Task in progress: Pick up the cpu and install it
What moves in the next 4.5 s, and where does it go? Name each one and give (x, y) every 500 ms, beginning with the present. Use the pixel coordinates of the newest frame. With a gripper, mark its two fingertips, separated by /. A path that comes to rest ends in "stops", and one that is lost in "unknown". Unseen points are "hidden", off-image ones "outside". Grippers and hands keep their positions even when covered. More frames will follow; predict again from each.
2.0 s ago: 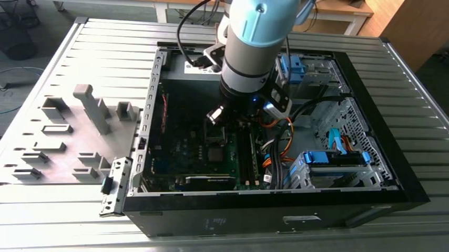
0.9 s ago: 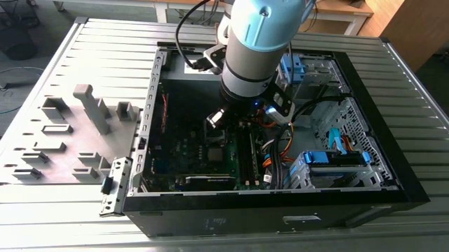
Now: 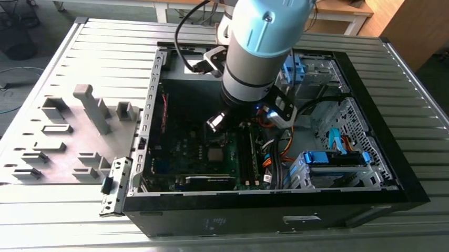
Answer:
gripper: (233, 129)/(233, 129) (234, 131)/(234, 131) (235, 133)/(235, 134) (236, 135)/(236, 135) (238, 135)/(238, 135) (240, 135)/(240, 135) (241, 134)/(241, 134) stops

